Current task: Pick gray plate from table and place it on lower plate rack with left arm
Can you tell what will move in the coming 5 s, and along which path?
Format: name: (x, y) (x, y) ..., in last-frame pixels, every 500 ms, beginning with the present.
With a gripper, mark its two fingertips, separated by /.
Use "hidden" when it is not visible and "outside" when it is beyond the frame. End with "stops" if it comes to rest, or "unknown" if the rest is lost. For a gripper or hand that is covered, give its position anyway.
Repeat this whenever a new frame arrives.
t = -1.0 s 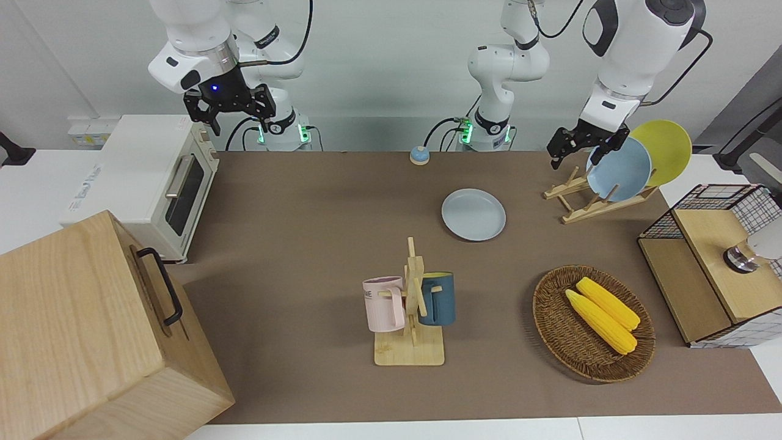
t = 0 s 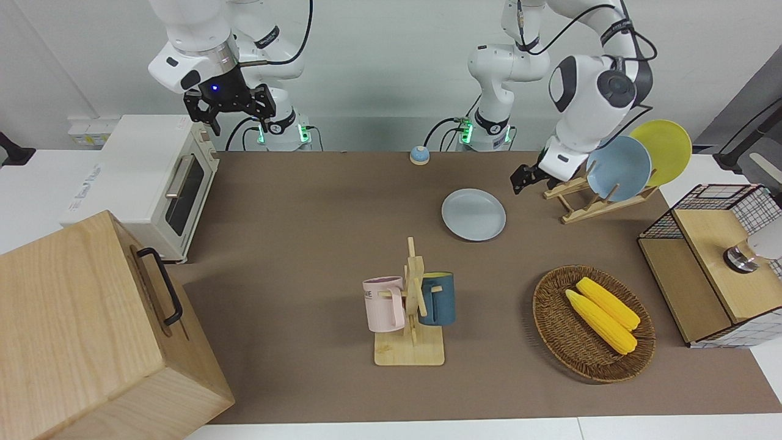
gray plate: (474, 214) (474, 214) (474, 214) (475, 214) (487, 214) (515, 204) (565, 183) (595, 176) (593, 178) (583, 181) (582, 185)
robot's left gripper: (516, 192)/(547, 187) (496, 208)/(524, 204) (492, 210)/(517, 206) (500, 212)/(503, 211) (508, 209)/(509, 209) (539, 193)/(540, 193) (596, 161)/(597, 160) (626, 144)/(627, 144) (614, 151)/(615, 150) (601, 157)/(601, 157) (595, 164)/(605, 155)

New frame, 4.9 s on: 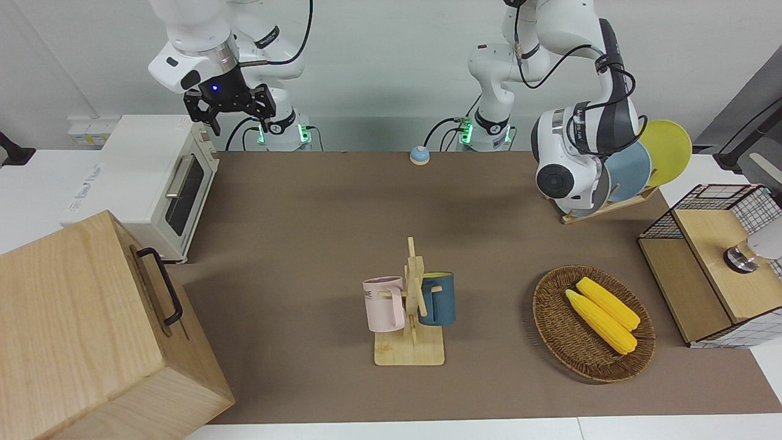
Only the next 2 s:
robot's left gripper: (597, 162)/(604, 155) (576, 179)/(600, 159) (551, 185)/(579, 161) (536, 183)/(567, 162) (534, 158)/(573, 154)

